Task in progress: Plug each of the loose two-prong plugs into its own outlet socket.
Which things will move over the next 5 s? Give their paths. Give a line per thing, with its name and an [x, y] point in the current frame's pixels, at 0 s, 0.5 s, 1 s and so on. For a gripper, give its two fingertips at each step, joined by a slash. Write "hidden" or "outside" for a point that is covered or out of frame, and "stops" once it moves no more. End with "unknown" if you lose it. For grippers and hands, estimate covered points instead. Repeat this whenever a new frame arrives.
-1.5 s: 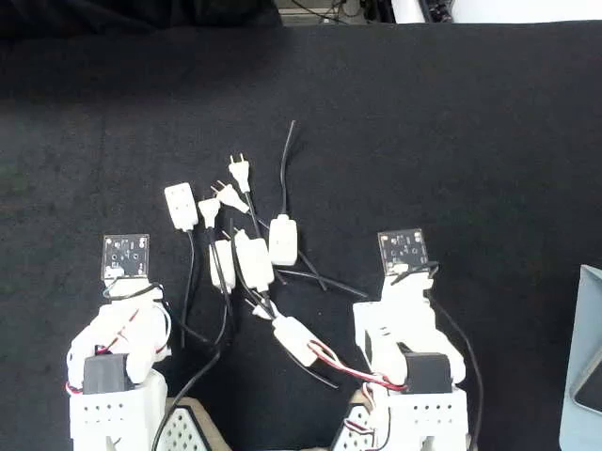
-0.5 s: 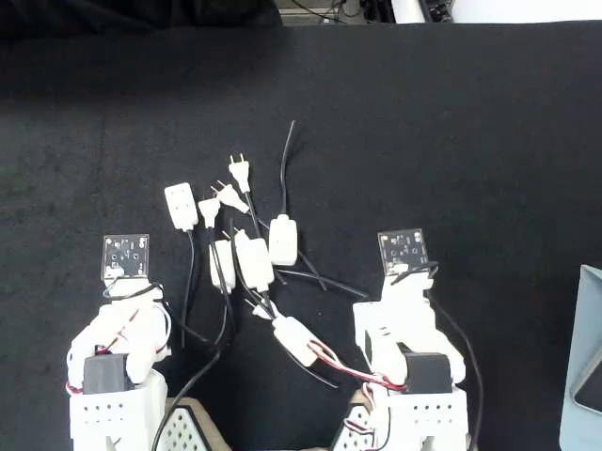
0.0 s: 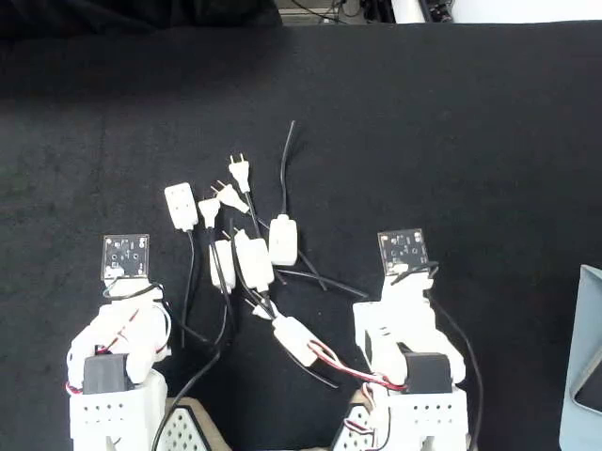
white two-prong plug: [244, 241] [244, 241] [244, 241] [244, 241] [244, 241] [244, 241] [248, 239] [254, 237] [260, 235] [322, 269] [375, 273]
white outlet socket: [283, 241] [283, 241] [283, 241] [283, 241] [283, 241] [283, 241] [288, 237] [294, 233] [301, 229] [312, 227] [314, 226]
white outlet socket: [256, 264] [256, 264] [256, 264] [256, 264] [256, 264] [256, 264] [259, 264] [262, 263] [266, 262] [277, 265] [279, 266]
left gripper: [130, 324]/[137, 324] [119, 321]/[127, 320] [109, 318]/[117, 317] stops
right gripper: [382, 315]/[389, 314] [382, 315]/[389, 314] [382, 315]/[389, 314] [383, 247]/[406, 250] [369, 233]/[401, 230] [326, 268]/[358, 260] [325, 272]/[350, 264] [334, 267]/[351, 262] [343, 263]/[352, 260] [374, 249]/[381, 247] [417, 232]/[425, 231]

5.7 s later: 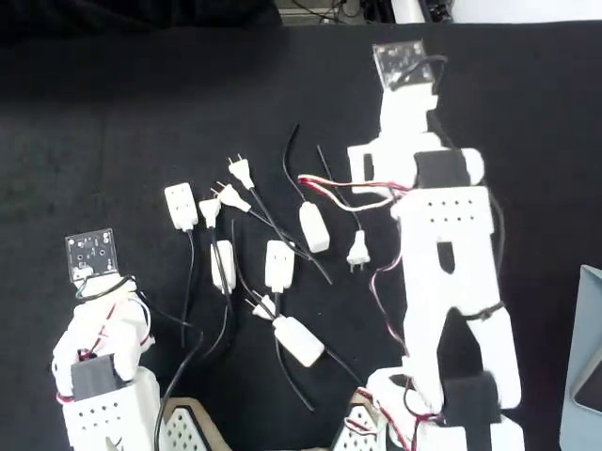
white two-prong plug: [358, 251] [358, 251] [358, 251] [361, 248] [367, 243] [371, 239] hidden [298, 233] [255, 279] [274, 285] [304, 241]
left gripper: [112, 318]/[119, 317] [112, 318]/[119, 317] [112, 318]/[119, 317] [111, 317]/[119, 316] [111, 316]/[118, 315] [110, 312]/[118, 311] [123, 262]/[141, 262] [150, 204]/[183, 205] [194, 207]/[231, 212] [219, 234]/[253, 249] [154, 213]/[193, 222]
right gripper: [362, 169]/[398, 163] [356, 208]/[394, 207] [350, 237]/[377, 236] [352, 240]/[373, 238] [358, 236]/[378, 234] [365, 230]/[384, 227] [339, 225]/[359, 220] [285, 238]/[306, 229] [238, 278]/[256, 262] [259, 279]/[272, 261] [287, 240]/[305, 227]

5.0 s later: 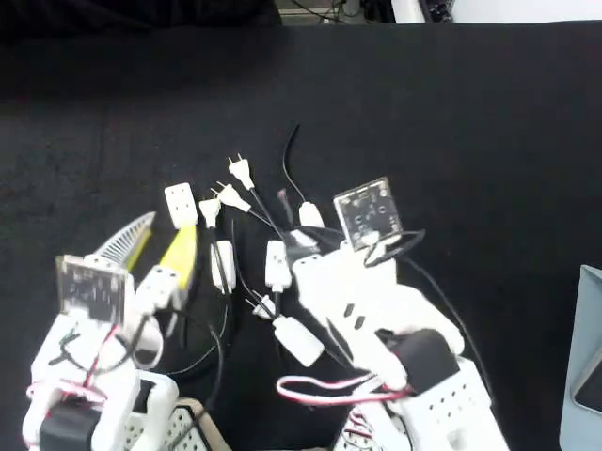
white two-prong plug: [304, 241] [310, 240] [317, 239] [320, 239] [320, 239] [320, 239] [320, 239] [300, 247] [249, 254] [216, 245] hidden
white outlet socket: [182, 206] [182, 206] [182, 206] [180, 217] [179, 235] [177, 254] [174, 265] [173, 269] stops
left gripper: [154, 213]/[193, 222] [152, 208]/[194, 210] [150, 202]/[194, 199] [152, 209]/[194, 208] [158, 225]/[193, 231] [163, 240]/[191, 254] [158, 242]/[187, 261] [125, 236]/[163, 246] [84, 241]/[128, 229] [77, 255]/[118, 232] [73, 257]/[112, 232]
right gripper: [287, 240]/[305, 227] [294, 238]/[313, 229] [302, 236]/[321, 230] [305, 236]/[325, 230] [305, 236]/[325, 231] [305, 237]/[325, 231] [305, 237]/[325, 231] [284, 244]/[304, 236] [232, 253]/[251, 242] [195, 254]/[211, 241] [186, 261]/[200, 247]

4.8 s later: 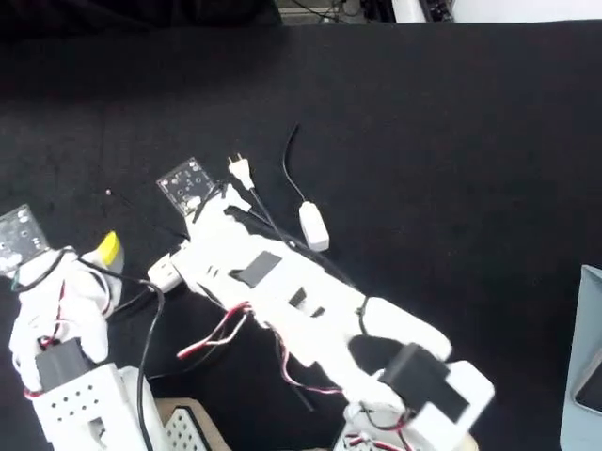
white two-prong plug: hidden hidden hidden hidden [183, 253] [184, 254] [184, 253] [182, 245] [179, 236] hidden [179, 116]
white outlet socket: [171, 270] [172, 271] [174, 272] [173, 271] [175, 271] [178, 271] [177, 271] [174, 265] [167, 226] [169, 165] [178, 135]
left gripper: [74, 256]/[114, 232] [71, 258]/[110, 233] [68, 260]/[106, 234] [68, 260]/[105, 234] [90, 254]/[132, 236] [126, 261]/[171, 259] [152, 266]/[193, 278] [158, 256]/[188, 269] [155, 217]/[182, 227] [156, 156]/[190, 165] [160, 130]/[200, 137]
right gripper: [186, 260]/[200, 246] [185, 262]/[199, 247] [185, 264]/[198, 249] [181, 261]/[196, 244] [192, 267]/[214, 243] [267, 244]/[294, 234] [310, 230]/[340, 234] stops

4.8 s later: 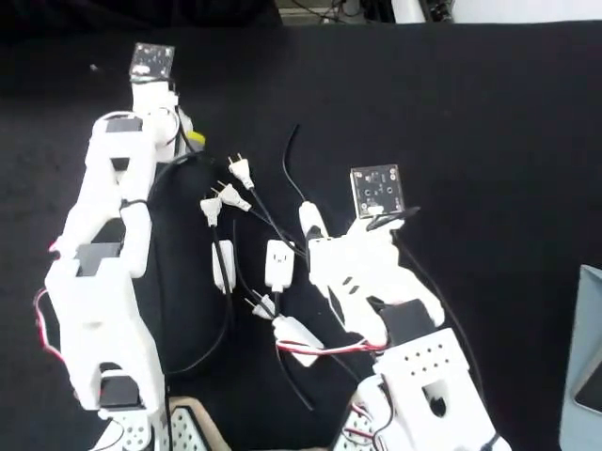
white two-prong plug: [241, 172] [241, 172] [241, 172] [241, 172] [241, 172] [241, 170] [241, 166] [241, 162] [310, 176] [378, 214] [389, 233]
left gripper: [164, 132]/[204, 140] [154, 128]/[194, 133] [144, 125]/[183, 127] [130, 182]/[172, 181] [116, 239]/[160, 236] [108, 274]/[154, 270] [109, 277]/[155, 272] stops
right gripper: [310, 230]/[340, 235] [311, 233]/[340, 236] [312, 236]/[340, 238] [293, 231]/[321, 228] [274, 226]/[303, 219] [263, 219]/[288, 210] [263, 209]/[280, 202] [263, 198]/[271, 195] [328, 219]/[336, 216] [380, 249]/[388, 250] [384, 264]/[391, 256]

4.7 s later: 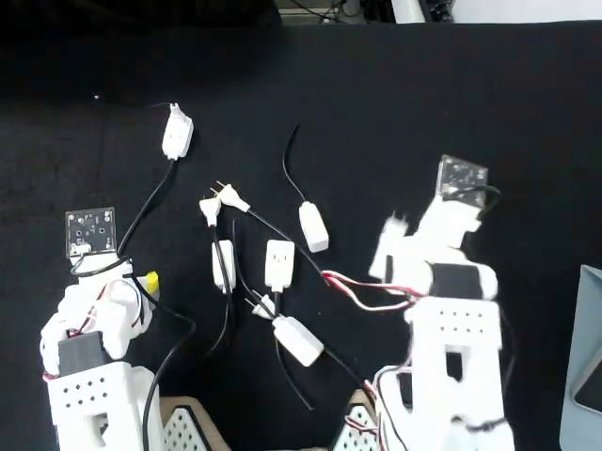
white two-prong plug: [394, 232] [386, 233] [378, 234] [374, 235] [374, 235] [374, 235] hidden hidden hidden hidden [342, 218]
left gripper: [111, 280]/[156, 274] [111, 280]/[157, 275] [112, 281]/[157, 275] [112, 281]/[157, 275] [112, 281]/[157, 276] [113, 282]/[158, 277] [113, 282]/[158, 277] [113, 282]/[158, 277] [113, 282]/[158, 277] [113, 278]/[159, 273] [114, 269]/[160, 262]
right gripper: [388, 260]/[396, 263] [382, 266]/[388, 251] [377, 271]/[380, 240] [372, 278]/[368, 240] [370, 278]/[363, 243] [369, 269]/[362, 241] [363, 254]/[360, 236] [353, 252]/[361, 231] [343, 256]/[360, 235] [340, 241]/[355, 227] [339, 224]/[357, 210]

